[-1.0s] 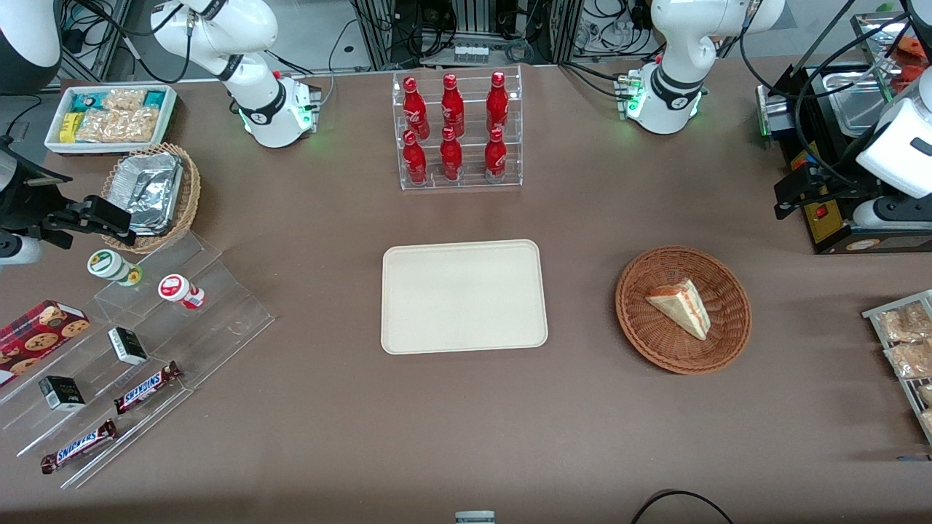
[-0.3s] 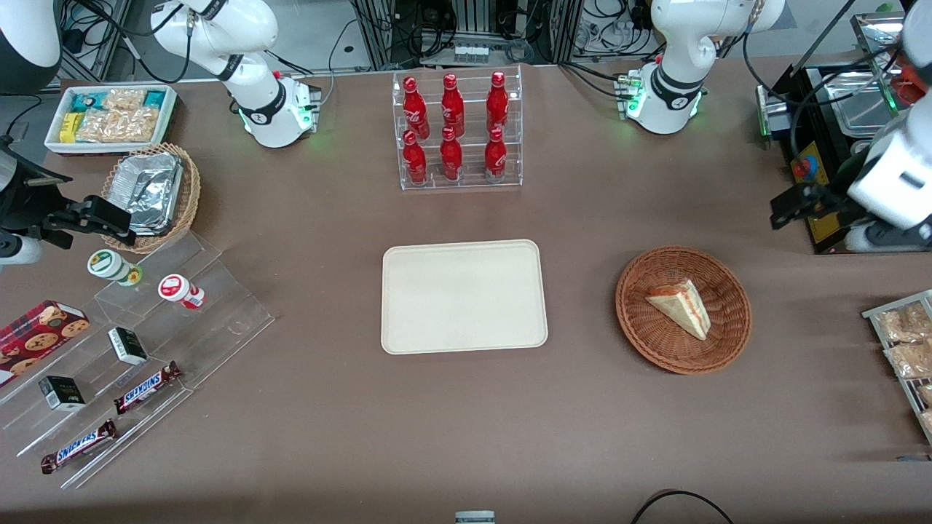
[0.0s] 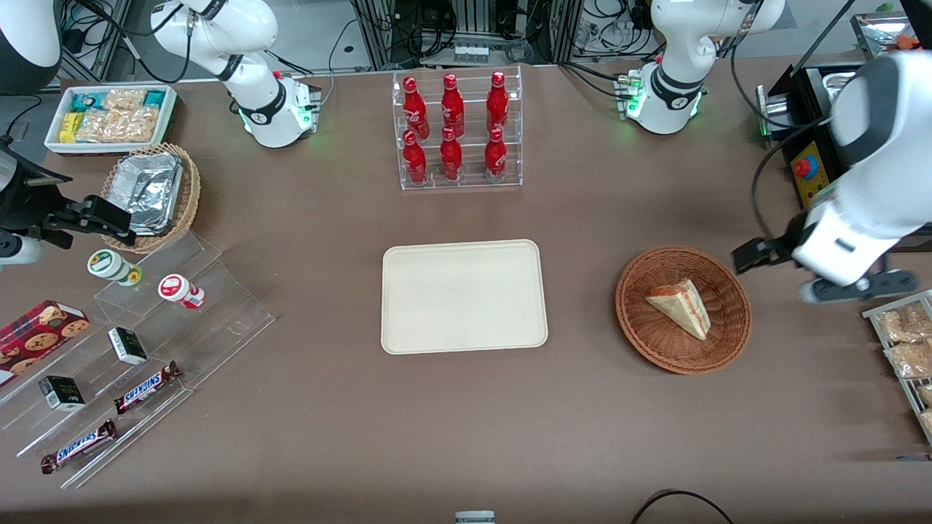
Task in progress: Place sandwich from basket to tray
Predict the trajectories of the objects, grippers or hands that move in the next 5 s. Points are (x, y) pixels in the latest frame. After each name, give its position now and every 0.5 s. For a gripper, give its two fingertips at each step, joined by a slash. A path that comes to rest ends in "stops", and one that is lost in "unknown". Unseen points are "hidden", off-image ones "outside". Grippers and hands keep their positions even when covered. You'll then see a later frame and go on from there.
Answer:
triangular sandwich: (681, 307) (681, 307) (681, 307) (681, 307) (681, 307) (681, 309) (681, 311) (687, 306) (634, 292) (561, 287) (495, 287)
gripper: (739, 269)/(793, 262) (700, 296)/(745, 284) (686, 306)/(720, 284) (682, 302)/(711, 278) (677, 297)/(705, 273) (672, 303)/(699, 279) (675, 308)/(687, 295) (686, 300)/(694, 293) (633, 280)/(644, 274) (547, 262)/(558, 259) (487, 264)/(494, 263)

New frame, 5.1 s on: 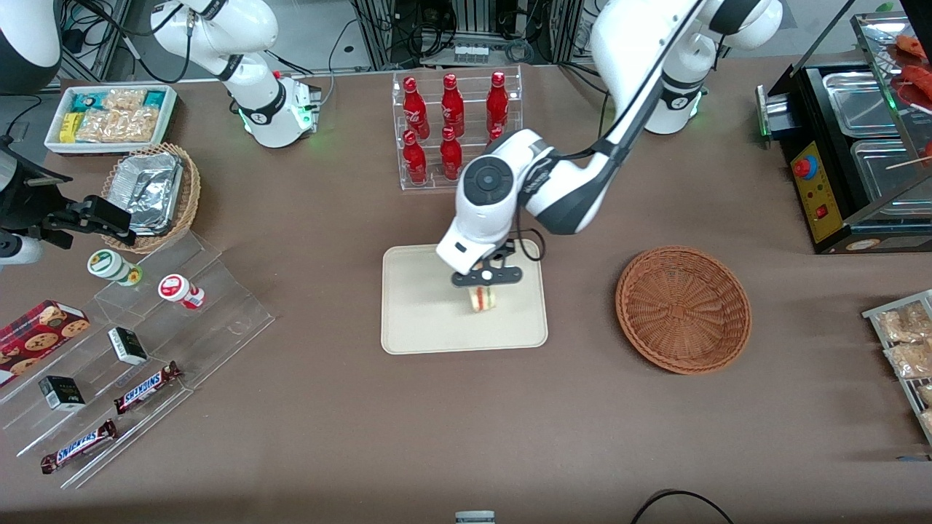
triangular sandwich: (481, 287) (466, 287) (464, 293) stops
gripper: (477, 264)/(484, 263) (463, 266)/(469, 266) (461, 277)/(467, 277) (448, 277)/(473, 277) (436, 275)/(477, 275) (494, 287)/(540, 276) (589, 267)/(638, 254) (694, 256)/(747, 247) (729, 251)/(786, 246) (777, 247)/(838, 242) (806, 226)/(870, 224)

